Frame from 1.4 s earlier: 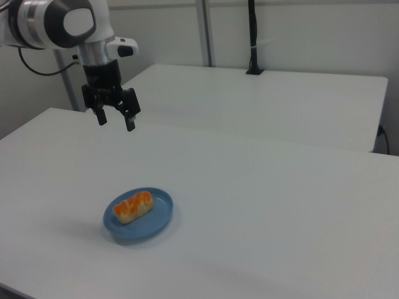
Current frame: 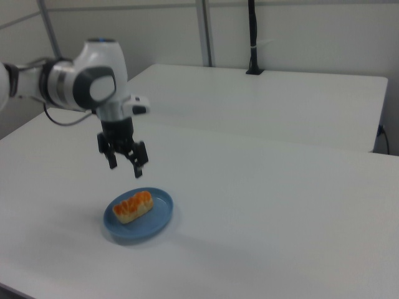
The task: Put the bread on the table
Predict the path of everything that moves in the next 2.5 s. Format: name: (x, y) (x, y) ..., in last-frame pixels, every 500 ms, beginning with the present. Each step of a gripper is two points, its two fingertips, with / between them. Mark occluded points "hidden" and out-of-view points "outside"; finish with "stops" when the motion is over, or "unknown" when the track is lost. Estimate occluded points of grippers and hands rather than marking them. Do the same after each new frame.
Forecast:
golden bread roll: (133, 207) (133, 205) (132, 204) (174, 215) (213, 227) (220, 236)
gripper: (139, 175)/(116, 168) (146, 209)/(125, 201) (138, 209)/(129, 206) (174, 196)/(161, 194) (230, 239)/(213, 237) (237, 219)/(207, 216)

